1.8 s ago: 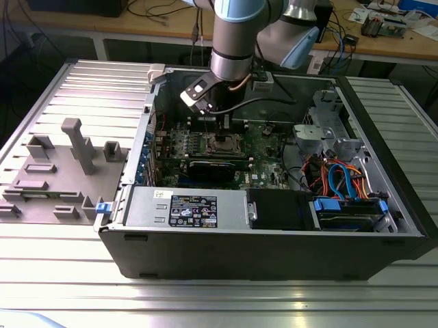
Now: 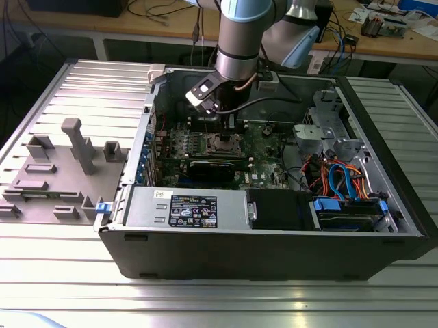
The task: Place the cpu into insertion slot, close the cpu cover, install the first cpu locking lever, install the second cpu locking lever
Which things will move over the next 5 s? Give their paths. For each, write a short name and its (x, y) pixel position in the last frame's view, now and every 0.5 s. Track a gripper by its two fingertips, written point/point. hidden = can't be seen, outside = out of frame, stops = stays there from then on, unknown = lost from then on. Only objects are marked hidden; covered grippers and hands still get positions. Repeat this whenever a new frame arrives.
gripper: (224, 140)/(224, 140) (224, 138)/(224, 138) (224, 136)/(224, 136) (225, 132)/(225, 132) (226, 128)/(226, 127) stops

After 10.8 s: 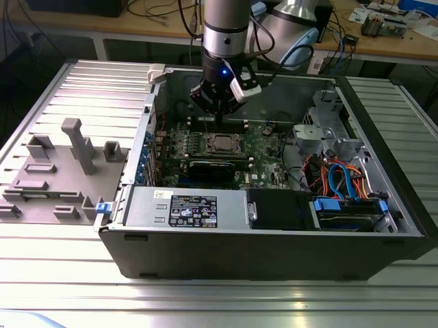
metal cpu locking lever: (205, 122) (205, 122) (205, 122) (205, 122) (205, 122) (205, 122) (205, 122) (205, 122) (205, 121) (207, 121) (216, 125)
gripper: (217, 125)/(217, 125) (211, 125)/(211, 125) (206, 125)/(206, 125) (203, 125)/(203, 125) (200, 125)/(199, 125) (197, 122)/(197, 122) (197, 120)/(197, 120) (197, 118)/(197, 118) (200, 118)/(199, 118) (204, 118)/(204, 118) (207, 118)/(207, 118)

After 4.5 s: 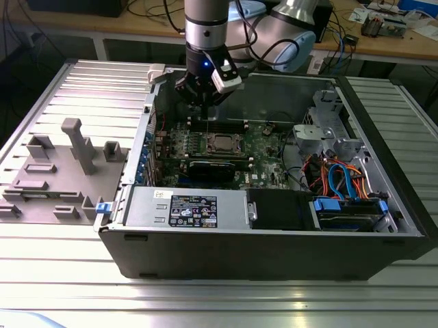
metal cpu locking lever: (207, 121) (216, 125) (221, 128) stops
gripper: (204, 118)/(204, 118) (207, 118)/(207, 118) (208, 118)/(208, 118) (209, 118)/(208, 118) (210, 118)/(210, 118) (212, 119)/(212, 119) (213, 121)/(213, 121) (215, 121)/(215, 121) stops

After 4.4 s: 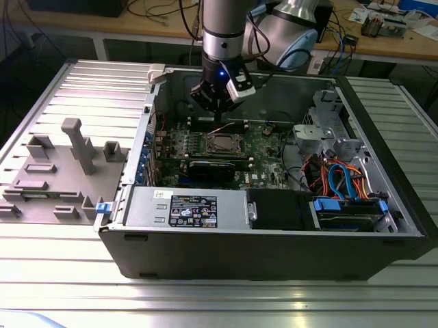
gripper: (217, 123)/(217, 123) (217, 124)/(217, 124) (217, 124)/(217, 124) (218, 124)/(218, 124) (220, 124)/(220, 124) (222, 124)/(222, 124) (223, 125)/(223, 125) (225, 125)/(225, 125) (227, 126)/(226, 126) stops

